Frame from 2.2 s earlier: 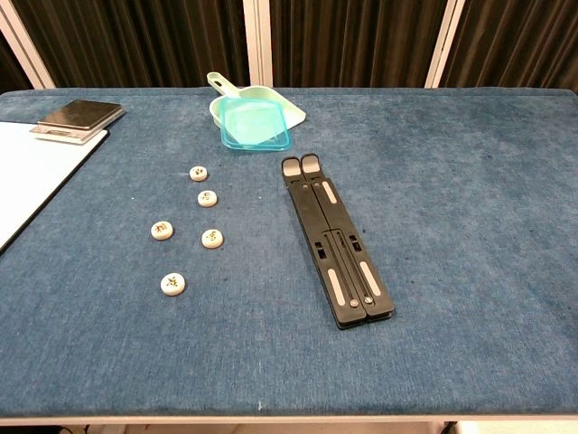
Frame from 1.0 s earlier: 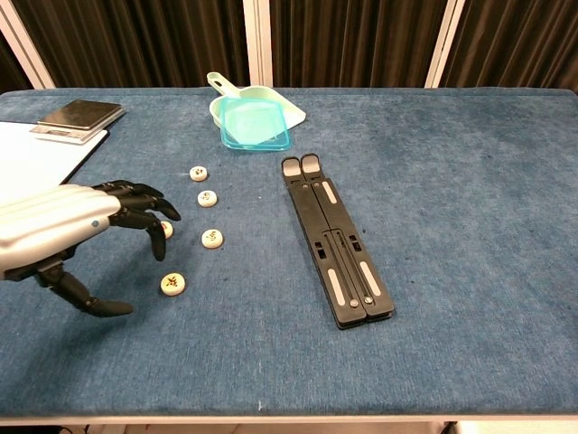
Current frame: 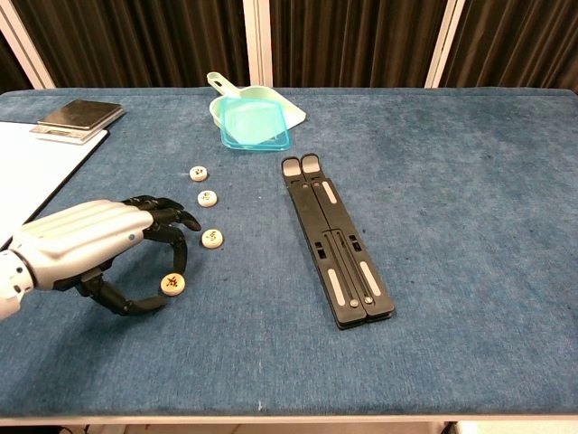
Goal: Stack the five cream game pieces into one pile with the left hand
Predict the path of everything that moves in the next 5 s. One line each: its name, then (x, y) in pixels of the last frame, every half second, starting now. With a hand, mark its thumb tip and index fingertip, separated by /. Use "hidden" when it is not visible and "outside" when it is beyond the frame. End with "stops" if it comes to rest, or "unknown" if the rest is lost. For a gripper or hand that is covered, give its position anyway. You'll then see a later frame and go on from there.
cream game piece with dark character: (172, 284) (167, 260) (160, 225) (159, 223) (157, 224) (157, 223) (156, 225) hidden (156, 225) stops
cream game piece with dark character: (212, 239) (212, 239) (212, 239) (212, 239) (212, 239) (212, 239) (212, 239) (212, 239) (212, 239) (204, 223) (176, 213)
white and black five-fingered robot hand: (163, 301)/(179, 272) (165, 272)/(173, 248) (159, 235)/(165, 214) (158, 233)/(164, 213) (156, 233)/(162, 213) (158, 232)/(161, 212) (161, 238)/(172, 208) (191, 249)/(206, 216) (208, 251)/(217, 227) (201, 232)/(205, 212) (173, 222)/(176, 202)

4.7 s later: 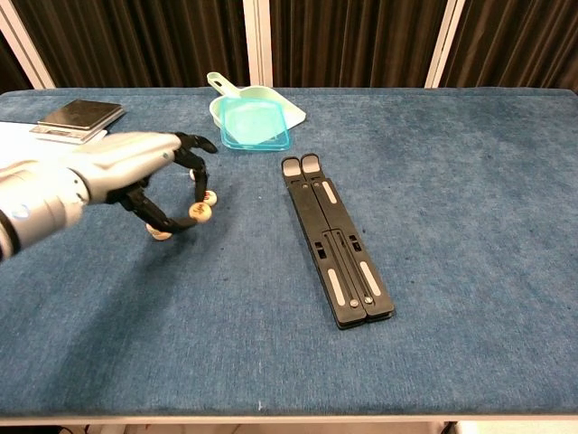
cream game piece with dark character: (200, 212) (161, 213) (158, 215) (157, 217) stops
cream game piece with red character: (207, 198) (207, 198) (207, 198) (207, 198) (207, 198) (207, 198) (207, 198) (206, 198) (205, 194) (175, 181) (156, 200)
white and black five-fingered robot hand: (196, 221)/(200, 201) (157, 222)/(161, 203) (154, 223)/(157, 204) (154, 225)/(155, 207) (151, 230)/(156, 209) (179, 209)/(190, 181) (195, 211)/(204, 186) (205, 210)/(210, 190) (202, 202)/(205, 184) (173, 191)/(176, 171) (154, 210)/(157, 189)

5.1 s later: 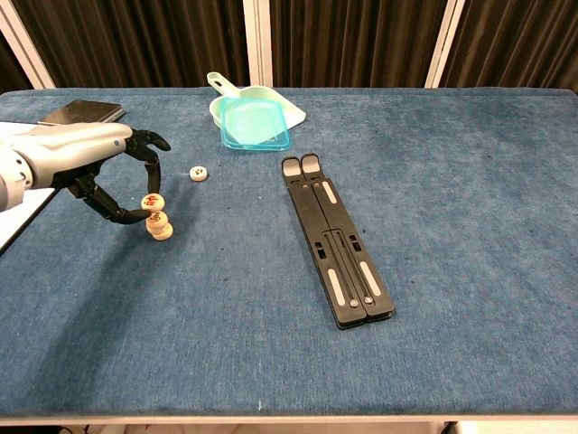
cream game piece with red character: (153, 203) (156, 207) (156, 211) (153, 214) stops
cream game piece with dark character: (198, 174) (198, 174) (198, 174) (198, 174) (198, 174) (198, 174) (198, 174) (198, 173) (199, 171) (200, 165) (157, 173)
white and black five-fingered robot hand: (150, 213)/(154, 193) (154, 217)/(156, 197) (154, 221)/(156, 201) (150, 223)/(154, 203) (149, 224)/(154, 203) (172, 179)/(177, 156) (191, 169)/(192, 146) (194, 182)/(195, 163) (197, 180)/(196, 164) (200, 173)/(197, 156) (155, 183)/(156, 163)

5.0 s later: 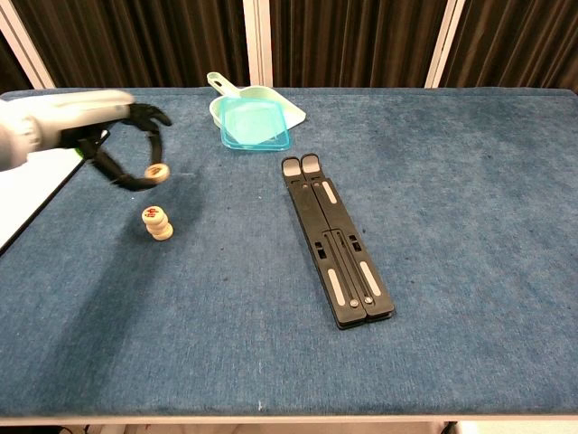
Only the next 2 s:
cream game piece with dark character: (157, 173) (150, 199) (153, 201) (150, 208) (152, 210)
white and black five-fingered robot hand: (155, 183)/(156, 163) (148, 210)/(150, 189) (152, 211)/(151, 191) (148, 217)/(149, 197) (147, 218)/(151, 199)

